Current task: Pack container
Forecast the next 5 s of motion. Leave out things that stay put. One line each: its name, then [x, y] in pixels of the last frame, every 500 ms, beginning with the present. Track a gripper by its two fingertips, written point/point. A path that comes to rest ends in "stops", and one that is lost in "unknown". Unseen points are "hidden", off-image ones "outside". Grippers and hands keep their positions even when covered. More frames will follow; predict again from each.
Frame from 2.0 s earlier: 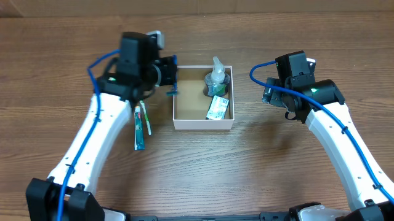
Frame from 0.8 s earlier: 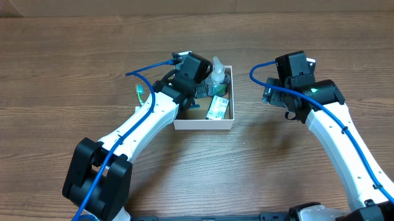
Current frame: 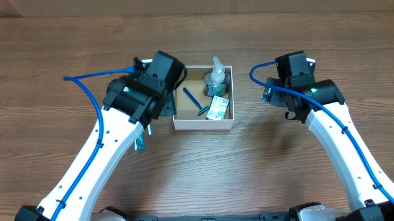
teal toothpaste tube: [139, 128] [139, 128] [139, 128] [139, 128] [139, 128] [139, 128] [139, 128] [137, 124] [143, 103] [183, 84] hidden
green and white toothbrush: [144, 109] [144, 109] [144, 109] [144, 109] [144, 109] [144, 109] [151, 107] stops
robot's left gripper: [137, 105]/[163, 102] [134, 128]/[159, 124] [126, 121]/[152, 118] [126, 127]/[146, 124] [128, 124]/[146, 121] [130, 123]/[146, 120] [131, 125]/[144, 123] [136, 122]/[137, 122] [137, 87]/[140, 87] [186, 70]/[189, 70] [204, 78]/[208, 78]

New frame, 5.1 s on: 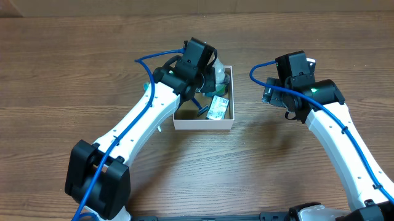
blue razor: [195, 102] [183, 107] [183, 107] [183, 107] hidden hidden hidden hidden hidden hidden hidden
robot's left gripper: [204, 79]/[208, 79] [195, 82]/[207, 81] [163, 99]/[175, 98] [172, 106]/[172, 106] [180, 122]/[181, 122] [179, 126]/[180, 126] [177, 125]/[179, 125] stops

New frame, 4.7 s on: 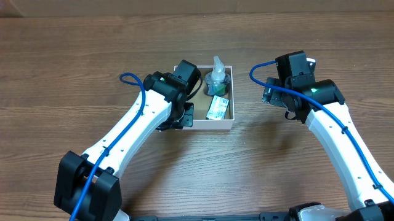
robot's left gripper: [178, 124]/[178, 124] [177, 124]/[177, 124] [178, 123]/[178, 123] [183, 114]/[183, 114] [189, 100]/[189, 100] [133, 97]/[155, 91] [138, 111]/[155, 104] [145, 108]/[163, 103] [147, 114]/[162, 109] [149, 112]/[156, 110] [152, 111]/[153, 111]

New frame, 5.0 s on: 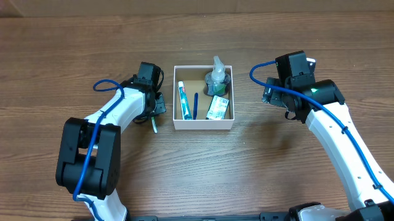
green and white toothbrush: [151, 108] [149, 88] [161, 77] [187, 86] [196, 98] stops
robot's left gripper: [152, 111]/[153, 111] [151, 100]/[151, 100] [163, 74]/[163, 74] [191, 85]/[193, 85] [193, 89]/[197, 88] [149, 82]/[174, 77] [109, 87]/[139, 74] stops
robot's right gripper: [274, 91]/[307, 98] [274, 91]/[307, 98] [274, 91]/[307, 98] [274, 91]/[307, 98] [274, 91]/[307, 98] [274, 91]/[307, 98] [274, 91]/[307, 98] [274, 91]/[307, 98] [274, 91]/[307, 98] [275, 90]/[314, 96] [368, 149]/outside

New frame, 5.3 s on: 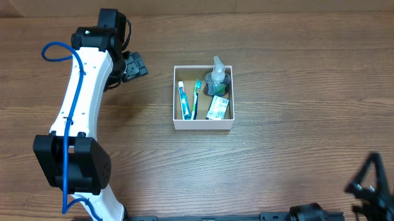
robot's left gripper: [109, 87]/[139, 74] [109, 87]/[139, 74] [109, 87]/[139, 74] [109, 86]/[139, 74] [109, 87]/[139, 74] [109, 87]/[139, 74] [109, 86]/[139, 74] [125, 76]/[161, 66] [45, 149]/[87, 156] outside outside
robot's right gripper: [370, 148]/outside [309, 121]/[347, 115] [284, 122]/[320, 114] [277, 123]/[311, 116] [271, 127]/[303, 122] stops

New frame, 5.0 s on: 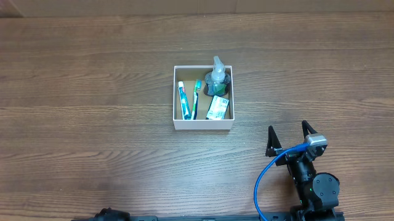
robot's left gripper: outside [60, 152]/[101, 157] [129, 123]/[162, 140] [107, 124]/[142, 129] [100, 129]/[134, 129] stops

